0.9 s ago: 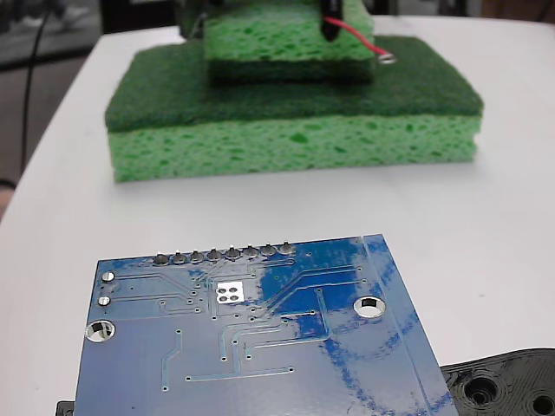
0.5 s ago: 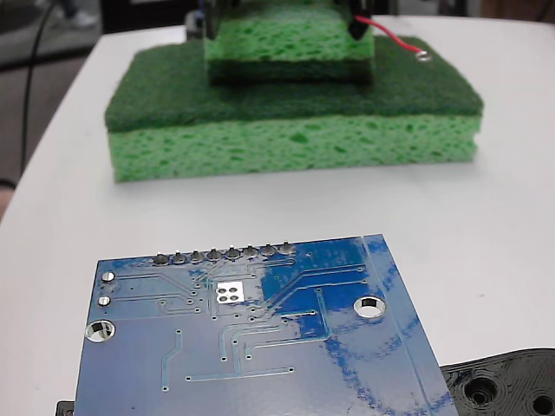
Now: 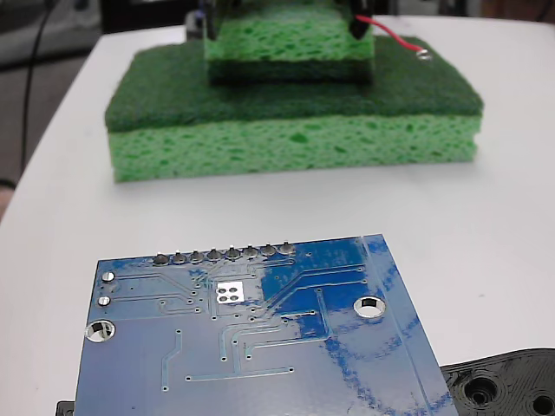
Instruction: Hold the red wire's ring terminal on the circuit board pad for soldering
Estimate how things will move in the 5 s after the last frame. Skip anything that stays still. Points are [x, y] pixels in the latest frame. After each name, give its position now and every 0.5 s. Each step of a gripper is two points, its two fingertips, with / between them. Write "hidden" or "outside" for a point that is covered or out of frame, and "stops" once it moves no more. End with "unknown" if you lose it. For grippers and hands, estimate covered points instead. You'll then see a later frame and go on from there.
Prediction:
red wire with ring terminal: [394, 36] [393, 34] [393, 33] [366, 30] [298, 23] [225, 11] [200, 76] [238, 97] [199, 199] [222, 185] [223, 206]
black gripper: [212, 39]/[358, 37] [210, 37]/[358, 36] [210, 36]/[357, 35] [174, 32]/[331, 28] [120, 26]/[291, 19] outside [0, 39]/[176, 39] [0, 59]/[205, 61] [0, 139]/[168, 144] [2, 129]/[190, 137] [4, 145]/[191, 156]

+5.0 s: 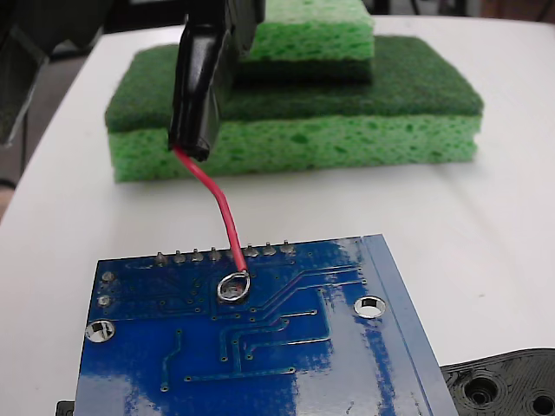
red wire with ring terminal: [223, 206] [227, 213] [227, 215] [227, 215] [226, 214] hidden hidden [390, 22] [394, 18] [375, 34] [375, 32]
soldering iron: hidden [421, 163] [393, 241] [388, 263] [390, 244] hidden hidden hidden hidden hidden hidden
black gripper: [4, 145]/[191, 156] [9, 152]/[194, 164] [10, 153]/[195, 165] [9, 153]/[193, 165] [6, 152]/[192, 164] outside outside [206, 21]/[355, 23] [208, 19]/[357, 22] [198, 36]/[343, 37] [198, 36]/[344, 37]

